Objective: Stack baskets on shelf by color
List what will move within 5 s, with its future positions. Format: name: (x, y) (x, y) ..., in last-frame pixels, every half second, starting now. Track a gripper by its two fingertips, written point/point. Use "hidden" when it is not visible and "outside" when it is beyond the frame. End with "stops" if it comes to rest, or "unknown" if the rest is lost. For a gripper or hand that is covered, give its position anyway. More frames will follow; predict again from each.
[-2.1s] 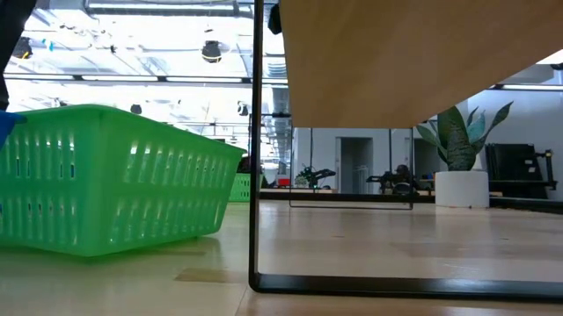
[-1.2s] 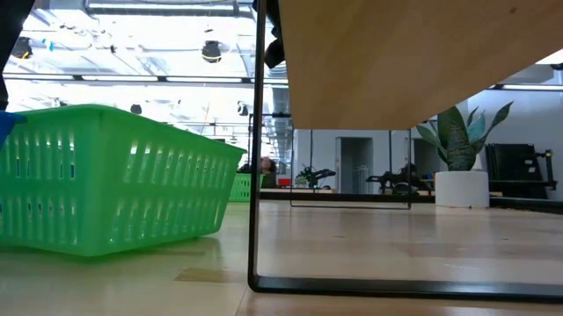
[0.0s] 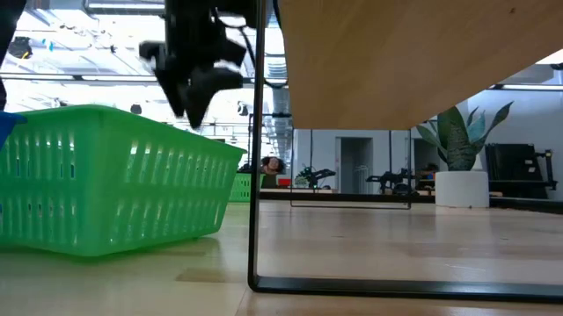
green plastic basket: hidden hidden hidden hidden (220, 72) (253, 29) (274, 4) (293, 24) (308, 39) hidden hidden
robot's left gripper: (181, 117)/(194, 127) (179, 160)/(193, 161) (181, 172)/(193, 173) (176, 181)/(177, 181) (208, 114)/(208, 114) outside outside outside outside outside outside
robot's right gripper: (442, 90)/(445, 92) (444, 92)/(446, 94) (444, 93)/(447, 94) (444, 93)/(447, 95) (444, 93)/(447, 94) (444, 92)/(447, 94) (444, 93)/(447, 94) (447, 96)/(450, 98) (447, 96)/(450, 98) (447, 96)/(450, 98) (438, 70)/(440, 75)

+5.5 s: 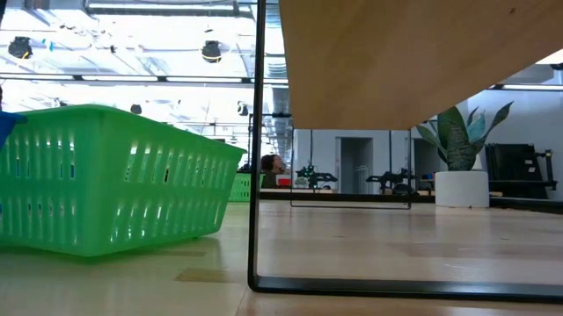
robot's left gripper: outside outside outside (235, 59)/(247, 56) (199, 95)/(211, 99) (193, 151)/(207, 152) (191, 175)/(206, 174) (204, 175)/(204, 175) (217, 125)/(217, 125) (223, 23)/(223, 23) outside
robot's right gripper: outside outside/(535, 2) (458, 37)/(455, 44) outside outside outside outside outside outside (476, 39)/(475, 46) (465, 68)/(467, 72)

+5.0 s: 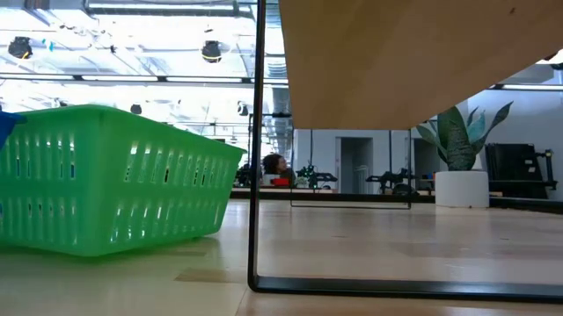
robot's left gripper: outside outside outside outside outside outside outside (296, 4)/outside (239, 12)/outside (126, 47)/(144, 32) (51, 100)/(89, 77)
robot's right gripper: (465, 68)/(467, 72) (470, 76)/(471, 78) (475, 73)/(476, 76) (475, 73)/(476, 76) (476, 74)/(477, 77) (478, 76)/(479, 78) (481, 78)/(482, 80) (481, 78)/(482, 80) (481, 77)/(482, 80) (481, 77)/(482, 80) (497, 85)/(497, 89)

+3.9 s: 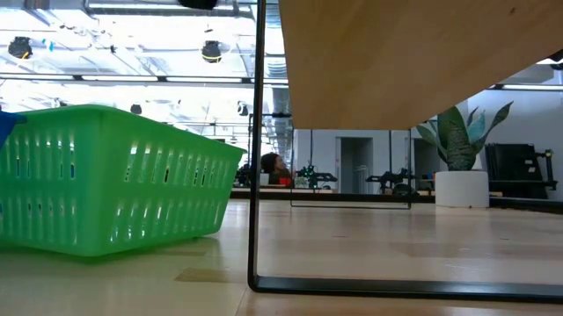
green plastic basket: (111, 179) (111, 179) (111, 179) (81, 121) (83, 183) (83, 183) (83, 183) (94, 183) (148, 164) (176, 74) hidden
blue plastic basket: (4, 140) (4, 140) (4, 140) (0, 95) (0, 128) stops
robot's left gripper: outside (143, 41)/(161, 25) (67, 87)/(99, 68) (2, 165)/(50, 146) (57, 156)/(97, 142) (31, 142)/(59, 142) outside/(26, 188) (49, 187)/(53, 187) (127, 177)/(127, 177) (159, 59)/(159, 59) outside
robot's right gripper: (481, 77)/(482, 80) (481, 77)/(482, 80) (496, 85)/(497, 88) (497, 85)/(497, 88) (497, 85)/(497, 88) (497, 85)/(497, 88) (497, 85)/(498, 88) (497, 85)/(497, 88) (497, 85)/(497, 88) (495, 84)/(495, 87) (502, 96)/(503, 97)

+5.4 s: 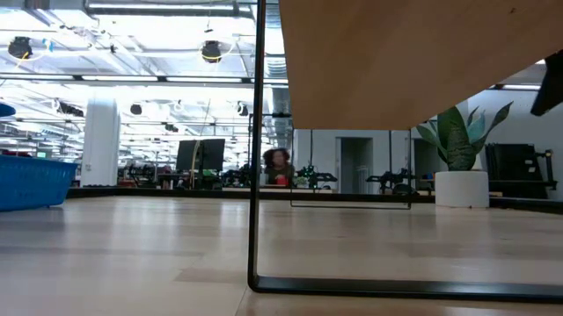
robot's left gripper: outside outside outside (311, 12)/(311, 12) (307, 15)/(313, 12) (298, 27)/(323, 11) (268, 9)/outside outside (16, 64)/outside (3, 67)/outside (2, 64)/outside
robot's right gripper: (535, 114)/(537, 114) (550, 128)/(551, 128) stops

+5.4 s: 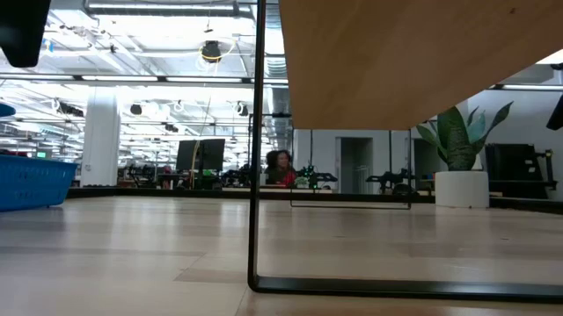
blue plastic basket: (0, 128) (0, 128) (0, 128) (4, 150) (15, 179) (46, 184) (61, 181) (65, 170) (60, 184) stops
robot's left gripper: (11, 64)/outside outside outside outside (40, 180)/(38, 181) (58, 177)/(56, 178) (59, 177)/(58, 178) (54, 89)/(55, 89) (89, 56)/(92, 55) (32, 112)/(48, 114) outside

